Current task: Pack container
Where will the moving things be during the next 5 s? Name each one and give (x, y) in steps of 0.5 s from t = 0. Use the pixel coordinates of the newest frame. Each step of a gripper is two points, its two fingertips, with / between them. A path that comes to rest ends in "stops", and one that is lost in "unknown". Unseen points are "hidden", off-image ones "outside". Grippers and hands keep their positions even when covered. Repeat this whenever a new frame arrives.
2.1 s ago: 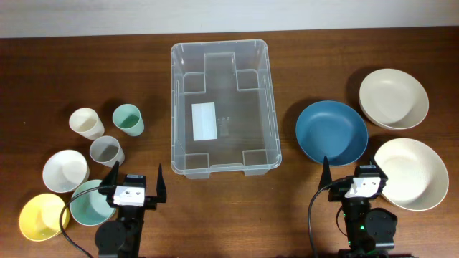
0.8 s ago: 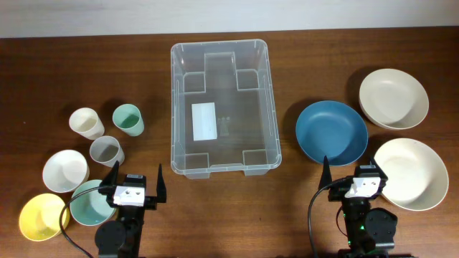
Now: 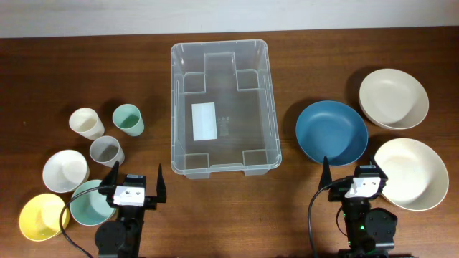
robot's left gripper: (119, 162)/(159, 165) (113, 163)/(154, 164) (113, 163)/(153, 162) (110, 139)/(151, 138) (112, 132)/(152, 131) stops
robot's right gripper: (327, 157)/(366, 156) (327, 157)/(365, 156) (325, 158)/(362, 159) (329, 127)/(368, 128) (323, 125)/(361, 127) (413, 129)/(442, 160) (439, 180)/(447, 219) (418, 186)/(424, 222) (415, 187)/(418, 216) (413, 188)/(415, 211) (409, 198)/(409, 204)

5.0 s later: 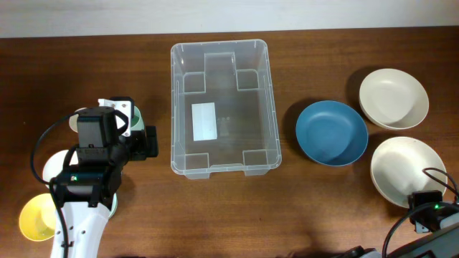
large cream bowl: (408, 173) (411, 156) (415, 140) (402, 122) (324, 99) (247, 76) (215, 75) (224, 90) (229, 106) stops
robot's right gripper: (409, 198)/(410, 205) (404, 202)/(404, 202) (403, 199)/(403, 199) (418, 136)/(418, 136) (323, 89)/(323, 89) (264, 57)/(264, 57) (247, 77)/(247, 77) (248, 78)/(251, 78) (246, 78)/(254, 79) (309, 55)/(325, 58) (314, 73)/(343, 89)

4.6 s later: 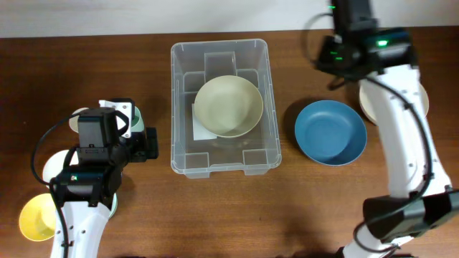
large blue bowl: (331, 133) (331, 133) (331, 133) (331, 133) (334, 135) (338, 139) (321, 111) (292, 62) (259, 29) (221, 62) (226, 102)
robot's left gripper: (113, 134)/(153, 133) (113, 134)/(153, 133) (113, 134)/(153, 133) (113, 134)/(153, 133) (113, 134)/(153, 133) (113, 134)/(153, 133) (113, 134)/(153, 133) (113, 134)/(153, 133) (89, 144)/(128, 133) (78, 146)/(117, 130) (78, 146)/(118, 131)
robot's right gripper: (329, 63)/(347, 69) (314, 77)/(340, 95) (301, 103)/(321, 119) (302, 108)/(318, 121) (307, 117)/(312, 121) (310, 120)/(310, 120) (315, 116)/(315, 116) (314, 59)/(314, 59) (228, 73)/(228, 73) (213, 103)/(213, 103) (213, 117)/(215, 111)

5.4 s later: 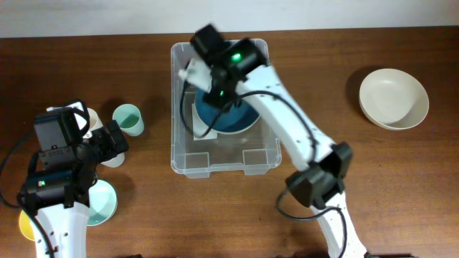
large beige bowl: (394, 99) (394, 99) (394, 99) (394, 99) (394, 99) (401, 100) (404, 102) (399, 110) (391, 106) (387, 103) (387, 103)
robot's right gripper: (216, 98)/(224, 84) (322, 42)/(359, 36) (351, 87)/(382, 92) (354, 92)/(384, 97) (356, 101)/(384, 104) (364, 103)/(374, 105) (368, 104)/(371, 104) (368, 105)/(368, 105) (324, 53)/(324, 53) (309, 47)/(309, 47) (327, 64)/(363, 64)

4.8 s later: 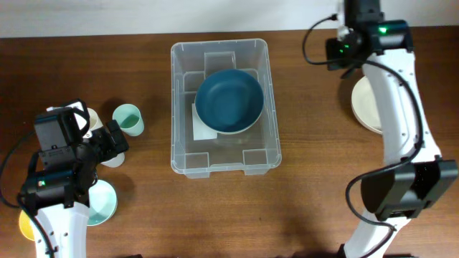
large beige bowl: (387, 103) (387, 103) (387, 103) (390, 104) (388, 88) (385, 70) (291, 53) (225, 75) (221, 97) (229, 99) (229, 99)
robot's right gripper: (332, 60)/(353, 57) (335, 88)/(368, 93) (334, 106)/(363, 111) (351, 108)/(360, 109) (359, 108)/(359, 108) (351, 86)/(351, 86) (255, 67)/(255, 67) (209, 111)/(209, 111) (208, 121)/(210, 116) (220, 131)/(220, 131) (222, 128)/(222, 128)

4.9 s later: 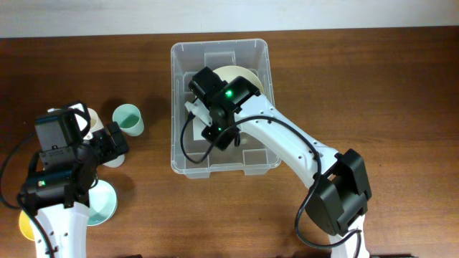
large beige bowl: (229, 99) (229, 99) (229, 99) (229, 99) (229, 100) (228, 101) (228, 101) (228, 101) (228, 101) (228, 94) (228, 89)
robot's right gripper: (220, 136)/(220, 136) (259, 52)/(259, 52) (254, 55)/(254, 55) (249, 66)/(249, 66) (249, 72)/(249, 72) (250, 78)/(250, 78) (262, 97)/(262, 97) (232, 138)/(232, 138) (226, 142)/(226, 142) (226, 133)/(226, 133) (229, 126)/(229, 126)

